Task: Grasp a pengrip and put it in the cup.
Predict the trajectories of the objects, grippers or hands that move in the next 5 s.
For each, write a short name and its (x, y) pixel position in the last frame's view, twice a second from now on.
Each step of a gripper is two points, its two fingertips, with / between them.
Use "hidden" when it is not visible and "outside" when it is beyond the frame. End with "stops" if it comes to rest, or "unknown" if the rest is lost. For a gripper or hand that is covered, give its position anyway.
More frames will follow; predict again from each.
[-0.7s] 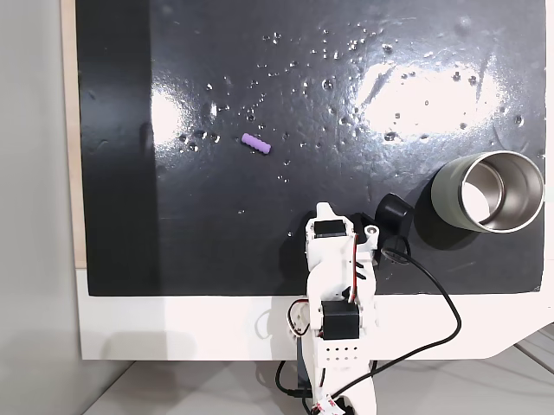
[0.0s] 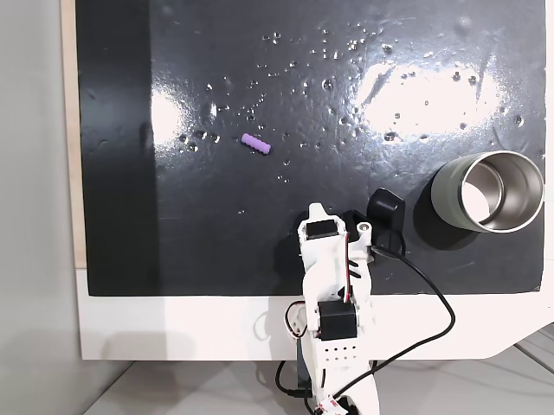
purple pengrip: (256, 144) (256, 144) (256, 144) (256, 144) hidden hidden hidden hidden hidden (381, 145) (483, 185)
gripper: (323, 206)/(323, 206) (314, 183)/(314, 183) (263, 170)/(263, 170) (246, 162)/(246, 162) (240, 158)/(243, 145) (248, 153)/(258, 127) (256, 157)/(266, 132) (261, 156)/(261, 155) (283, 147)/(284, 146) (401, 148)/(402, 147) (493, 191)/(494, 190)

